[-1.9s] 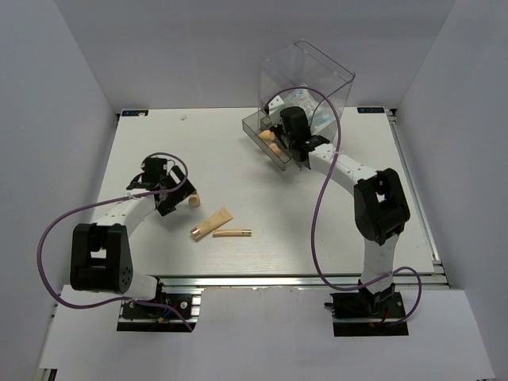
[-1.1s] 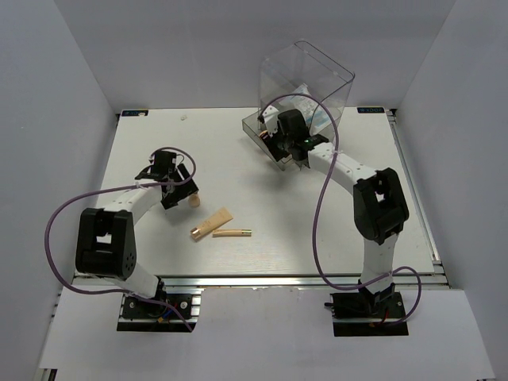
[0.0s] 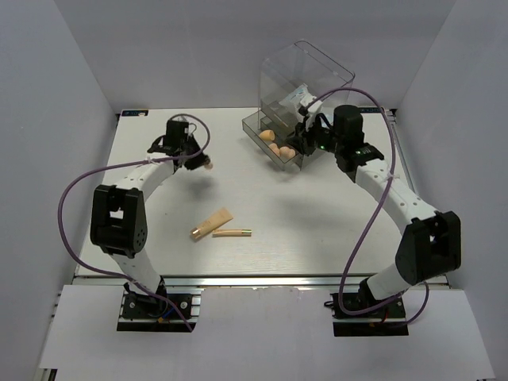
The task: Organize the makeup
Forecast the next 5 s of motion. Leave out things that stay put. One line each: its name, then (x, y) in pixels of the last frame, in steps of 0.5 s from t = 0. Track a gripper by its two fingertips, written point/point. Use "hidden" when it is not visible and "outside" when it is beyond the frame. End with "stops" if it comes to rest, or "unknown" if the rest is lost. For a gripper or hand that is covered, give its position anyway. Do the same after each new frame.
round beige makeup sponge: (207, 164) (246, 120) (267, 125) (257, 128) (257, 129) (258, 129) hidden hidden hidden hidden hidden
clear plastic drawer: (274, 141) (274, 141) (274, 141) (274, 141) (274, 141) (275, 140) (285, 134) (291, 130) stops
robot's left gripper: (208, 162)/(209, 162) (252, 118)/(254, 116) (260, 123)/(267, 113) (247, 117)/(249, 113) (203, 149)/(218, 135) (180, 157)/(196, 141) (190, 156)/(204, 140) (212, 159)/(224, 146) (242, 151)/(245, 147) (275, 153)/(278, 146) (276, 146)/(279, 138)
robot's right gripper: (284, 140)/(286, 137) (295, 142)/(297, 141) (296, 143)/(298, 142) (290, 154)/(292, 151) (258, 169)/(258, 169) (272, 164)/(272, 164) (279, 155)/(285, 143) (279, 157)/(287, 140) (288, 150)/(288, 150) (312, 154)/(312, 154) (312, 155)/(312, 154)

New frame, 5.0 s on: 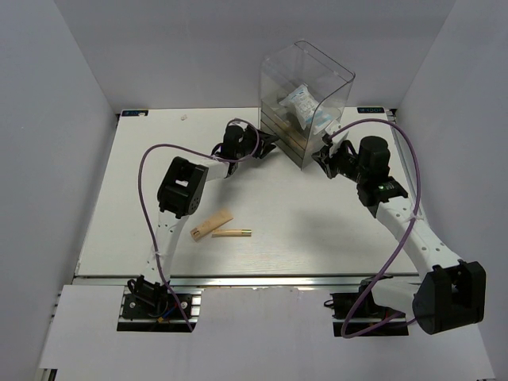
slim beige concealer stick with gold cap: (232, 233) (232, 233) (232, 233) (232, 233) (232, 233) (232, 233) (232, 233) (232, 233) (232, 232) (247, 209) (264, 181)
clear plastic drawer: (291, 140) (291, 140) (291, 140) (291, 140) (285, 143) (274, 149) stops
robot's left gripper: (276, 146)/(279, 138) (277, 144)/(279, 138) (278, 140)/(279, 137) (279, 137)/(279, 137) (272, 142)/(272, 142) (259, 152)/(260, 151) (254, 157)/(258, 150) (179, 149)/(200, 138) (150, 183)/(174, 171) (163, 193)/(185, 186) (187, 205)/(208, 200)
robot's right gripper: (312, 155)/(312, 154) (314, 154)/(314, 154) (314, 154)/(315, 154) (314, 155)/(314, 154) (313, 157)/(313, 156) (305, 169)/(308, 166) (277, 213)/(277, 196) (251, 241)/(250, 224) (236, 240)/(237, 228) (255, 235)/(256, 232) (268, 154)/(269, 151)

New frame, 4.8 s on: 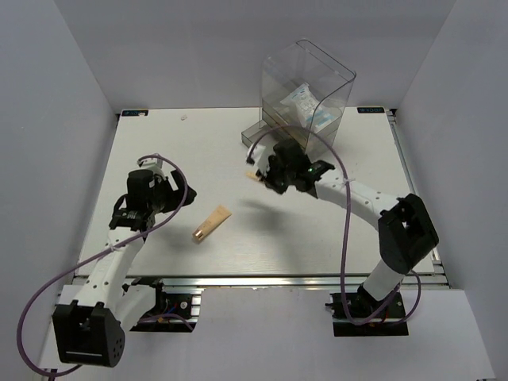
beige foundation tube: (212, 223) (212, 223) (212, 223) (212, 223) (222, 209) (252, 172) (274, 143) (268, 147) (269, 146) hidden hidden
slim beige concealer stick with gold cap: (264, 181) hidden (264, 147) (264, 147) (264, 147) (264, 147) (264, 147) (264, 148) hidden hidden hidden
clear plastic drawer: (274, 149) (274, 149) (274, 149) (274, 149) (274, 149) (274, 149) (274, 149) (274, 149) (274, 149) (286, 142) (294, 137)
robot's left gripper: (175, 199)/(195, 193) (192, 210)/(213, 206) (190, 210)/(212, 208) (203, 216)/(223, 220) (211, 219)/(215, 221) (265, 151)/(268, 150) (277, 141)/(283, 129) (267, 128)/(267, 128) (205, 169)/(208, 166) (190, 182)/(198, 173) (192, 184)/(200, 176)
robot's right gripper: (266, 186)/(267, 184) (269, 145)/(270, 143) (265, 141)/(273, 132) (268, 145)/(275, 130) (275, 159)/(282, 144) (295, 150)/(304, 137) (310, 154)/(321, 141) (308, 159)/(310, 157) (264, 181)/(264, 181) (273, 159)/(276, 155) (278, 156)/(288, 144)

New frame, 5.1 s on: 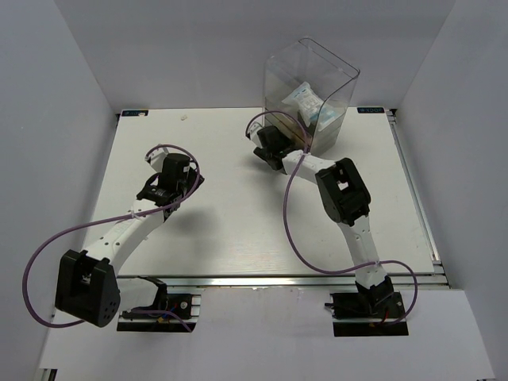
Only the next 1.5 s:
robot's left gripper: (192, 184)/(200, 176) (193, 173)/(203, 164) (199, 154)/(218, 146) (201, 145)/(220, 140)
robot's right gripper: (279, 156)/(289, 143) (262, 178)/(271, 158) (279, 147)/(298, 137) (290, 135)/(312, 126)

